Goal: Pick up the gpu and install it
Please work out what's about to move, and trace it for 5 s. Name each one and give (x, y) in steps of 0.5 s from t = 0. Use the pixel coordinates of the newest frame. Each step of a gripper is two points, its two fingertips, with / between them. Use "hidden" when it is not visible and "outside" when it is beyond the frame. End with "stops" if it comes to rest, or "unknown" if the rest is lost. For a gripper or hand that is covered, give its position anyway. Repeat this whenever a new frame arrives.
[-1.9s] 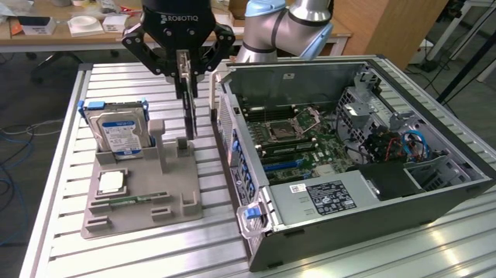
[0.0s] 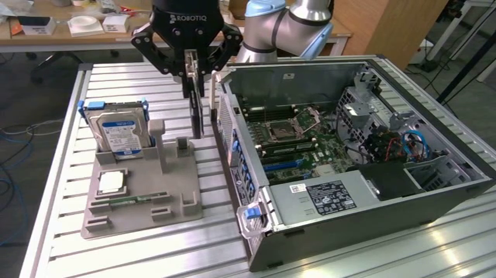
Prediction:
graphics card: (195, 95) (197, 95) (199, 94) (202, 94) (205, 94) (207, 94) (210, 93) (212, 93) (215, 93) (217, 93) (219, 93)
gripper: (199, 96)/(188, 97) (201, 95)/(190, 96) (204, 95)/(193, 96) (206, 95)/(195, 96) (209, 95)/(198, 96) (211, 94)/(200, 95) (213, 94)/(203, 95) (216, 94)/(205, 95) (218, 94)/(207, 95) (220, 94)/(209, 94) (222, 93)/(211, 94)

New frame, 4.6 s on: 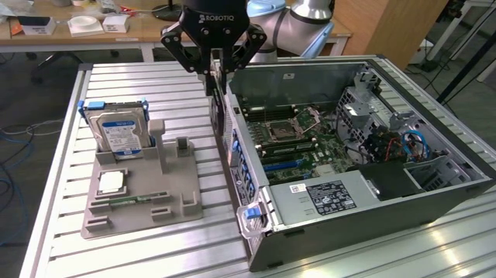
graphics card: (218, 93) (219, 93) (221, 93) (223, 93) (225, 92) (228, 92) (229, 92) (229, 92) (231, 92) stops
gripper: (220, 94)/(209, 94) (222, 93)/(211, 94) (224, 93)/(213, 94) (226, 93)/(215, 94) (228, 93)/(217, 93) (230, 93)/(220, 93) (231, 92)/(221, 93) (232, 92)/(221, 93) (232, 92)/(221, 93) (233, 92)/(222, 93) (236, 92)/(226, 93)

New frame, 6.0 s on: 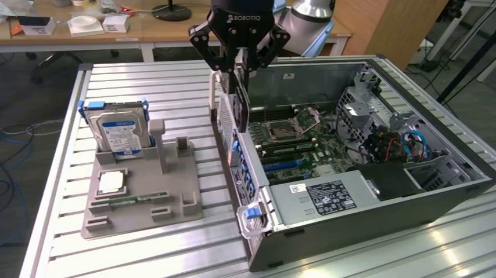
graphics card: (239, 91) (241, 91) (244, 91) (246, 90) (249, 90) (251, 90) (254, 90) (255, 90) (257, 90) (260, 89) (263, 89)
gripper: (242, 91)/(232, 92) (244, 91)/(234, 92) (247, 91)/(237, 91) (250, 90)/(240, 91) (252, 90)/(242, 91) (254, 90)/(244, 91) (256, 90)/(247, 90) (258, 89)/(249, 90) (260, 89)/(251, 90) (263, 89)/(254, 89) (266, 88)/(257, 89)

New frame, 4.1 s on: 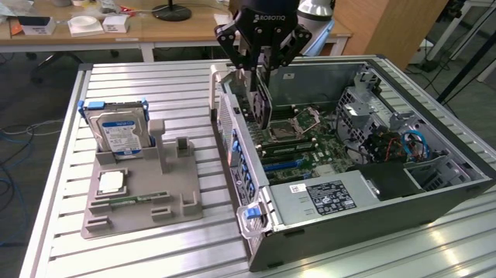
graphics card: (258, 90) (261, 89) (264, 89) (266, 89) (269, 88) (272, 88) (274, 88) (276, 88) (277, 88) stops
gripper: (261, 89)/(251, 90) (264, 89)/(254, 89) (267, 88)/(257, 89) (270, 88)/(260, 89) (272, 88)/(263, 88) (275, 87)/(266, 88) (278, 87)/(268, 88) (279, 87)/(270, 88) (281, 87)/(272, 87) stops

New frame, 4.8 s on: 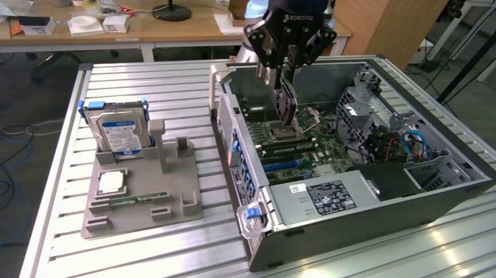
graphics card: (280, 87) (282, 87) (284, 87) (286, 87) (288, 86) (291, 86) (295, 86) (298, 86) (302, 86) (306, 85) (310, 84)
gripper: (284, 86)/(275, 87) (286, 86)/(276, 87) (288, 86)/(279, 86) (290, 86)/(281, 86) (292, 85)/(283, 86) (295, 85)/(286, 85) (299, 84)/(290, 85) (303, 84)/(294, 85) (307, 84)/(298, 84) (311, 83)/(302, 84) (315, 83)/(307, 83)

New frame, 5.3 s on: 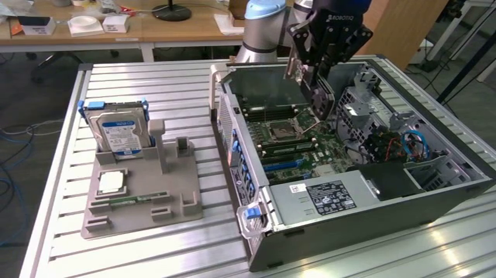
graphics card: (313, 84) (318, 84) (323, 83) (327, 83) stops
gripper: (318, 82)/(310, 83) (323, 82)/(315, 83) (330, 81)/(322, 82) (335, 81)/(327, 82) stops

